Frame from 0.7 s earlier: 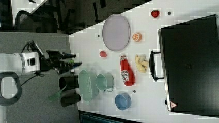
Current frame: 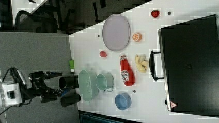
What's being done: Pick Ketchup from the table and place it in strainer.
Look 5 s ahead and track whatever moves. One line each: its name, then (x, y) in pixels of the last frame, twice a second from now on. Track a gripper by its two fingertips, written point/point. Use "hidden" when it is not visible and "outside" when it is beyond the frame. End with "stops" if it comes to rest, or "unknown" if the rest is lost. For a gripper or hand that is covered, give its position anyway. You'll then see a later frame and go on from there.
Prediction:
red ketchup bottle: (127, 71) (127, 71) (127, 71) (127, 71) (127, 71) (125, 71) (123, 70) (107, 72) (88, 78) (70, 84) (75, 85)
robot gripper: (72, 88)/(63, 74) (87, 81)/(80, 73) (103, 75)/(97, 72) (116, 72)/(110, 72) (128, 73)/(122, 72) (128, 74)/(123, 73) (129, 75)/(124, 74) (113, 76)/(108, 75) (94, 82)/(89, 81) (76, 89)/(71, 88) (77, 89)/(72, 88)

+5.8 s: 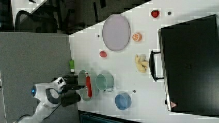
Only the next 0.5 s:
robot gripper: (85, 87)/(78, 85) (77, 78)/(71, 73)

